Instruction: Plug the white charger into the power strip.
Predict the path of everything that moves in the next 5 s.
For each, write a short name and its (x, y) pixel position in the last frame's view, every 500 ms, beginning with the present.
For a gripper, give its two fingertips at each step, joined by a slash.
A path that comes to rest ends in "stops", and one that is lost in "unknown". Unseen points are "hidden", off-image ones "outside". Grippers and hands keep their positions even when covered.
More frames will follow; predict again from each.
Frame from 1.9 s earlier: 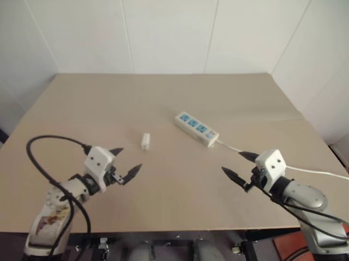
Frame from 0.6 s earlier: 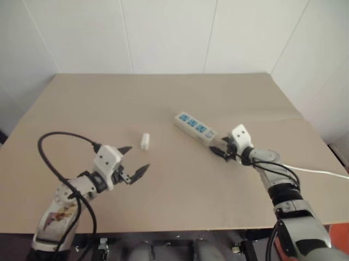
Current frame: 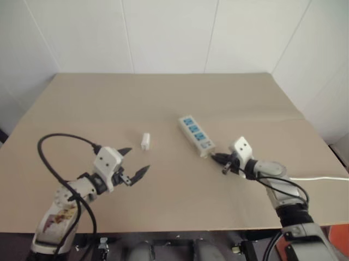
white power strip with blue sockets: (197, 136) (193, 142) (188, 147) (185, 152) (185, 152) (185, 152) (184, 152) (181, 153) (179, 153) (198, 149) (191, 165)
left gripper: (133, 148)/(151, 165) (134, 149)/(151, 167) (135, 151)/(152, 168) (136, 152)/(152, 169) (136, 152)/(152, 169) (137, 152)/(153, 170) (137, 152)/(153, 170) (137, 152)/(153, 170) (136, 151)/(153, 170) (133, 131)/(147, 151) (129, 104)/(146, 116)
right gripper: (210, 156)/(214, 154) (201, 158)/(209, 153) (191, 160)/(204, 151) (183, 162)/(198, 151) (183, 163)/(198, 151) (183, 163)/(198, 153) (182, 162)/(198, 153) (180, 163)/(196, 152) (179, 164)/(194, 153) (201, 160)/(215, 147) (199, 176)/(209, 158)

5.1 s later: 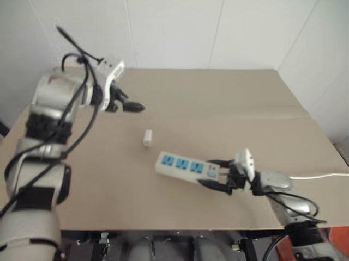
white charger: (148, 138) (146, 138) (146, 138) (148, 138) (119, 108) (124, 109) (100, 150) (106, 172) (110, 179) stops
white power strip with blue sockets: (188, 169) (178, 177) (176, 179) (177, 176) (175, 171) (171, 173) (168, 175) (170, 175) (171, 175) (172, 176) (174, 177)
left gripper: (129, 98)/(146, 108) (135, 116)/(156, 123) (139, 133)/(156, 136) (144, 138)/(153, 139) (116, 108)/(123, 111) (124, 102)/(128, 113) (104, 145)/(100, 157) (111, 166)/(107, 178) (110, 172)/(104, 188) (117, 163)/(108, 183) (124, 154)/(114, 175)
right gripper: (197, 181)/(206, 161) (188, 189)/(196, 168) (186, 191)/(194, 170) (185, 188)/(195, 169) (182, 184)/(193, 166) (178, 185)/(189, 167) (176, 188)/(187, 169) (177, 188)/(188, 169) (178, 188)/(189, 169) (180, 188)/(191, 169) (183, 189)/(192, 169)

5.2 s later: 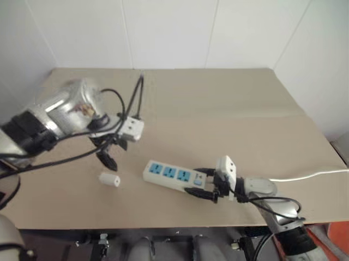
white charger: (110, 179) (110, 179) (110, 179) (110, 179) (111, 179) (111, 179) (129, 157) (161, 114) (171, 130) (182, 159) (183, 171)
left gripper: (127, 151)/(117, 171) (122, 159)/(111, 181) (114, 167)/(104, 187) (116, 170)/(106, 191) (118, 171)/(109, 190) (116, 173)/(111, 187) (132, 152)/(132, 163) (163, 106)/(169, 116) (176, 121)/(181, 133) (187, 149)/(191, 162) (187, 163)/(191, 175)
right gripper: (184, 189)/(193, 169) (184, 190)/(193, 171) (184, 192)/(194, 174) (185, 193)/(195, 175) (185, 194)/(196, 176) (185, 195)/(197, 177) (184, 192)/(195, 174) (181, 186)/(189, 166) stops

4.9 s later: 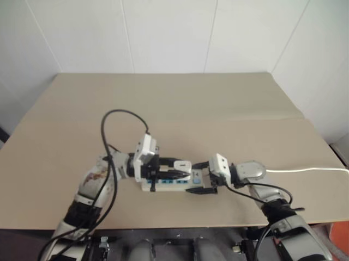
white charger: (183, 170) (184, 173) (185, 175) (183, 175) (183, 175) (183, 178) (182, 179) (181, 181) (181, 182) (182, 182) (184, 182)
left gripper: (187, 162)/(190, 175) (188, 165)/(192, 177) (189, 167)/(193, 179) (188, 166)/(191, 178) (187, 167)/(190, 179) (187, 171)/(189, 183) (186, 172)/(189, 184) (185, 174)/(188, 185) (185, 175)/(188, 187) (181, 173)/(184, 187) (164, 161)/(165, 185)
right gripper: (185, 190)/(190, 166) (185, 190)/(190, 166) (185, 191)/(190, 167) (185, 191)/(190, 167) (185, 191)/(190, 167) (184, 192)/(188, 169) (184, 192)/(186, 170) (184, 193)/(186, 171) (183, 194)/(185, 172) (184, 195)/(186, 173) (188, 200)/(191, 173)

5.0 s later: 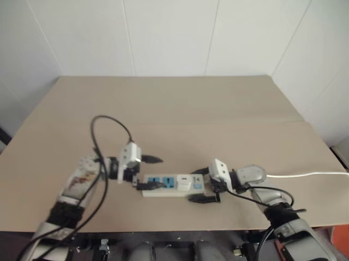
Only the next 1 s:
left gripper: (164, 161)/(165, 185) (141, 155)/(143, 181) (125, 156)/(128, 181)
right gripper: (188, 200)/(191, 173) (220, 195)/(220, 173) (245, 194)/(250, 169)

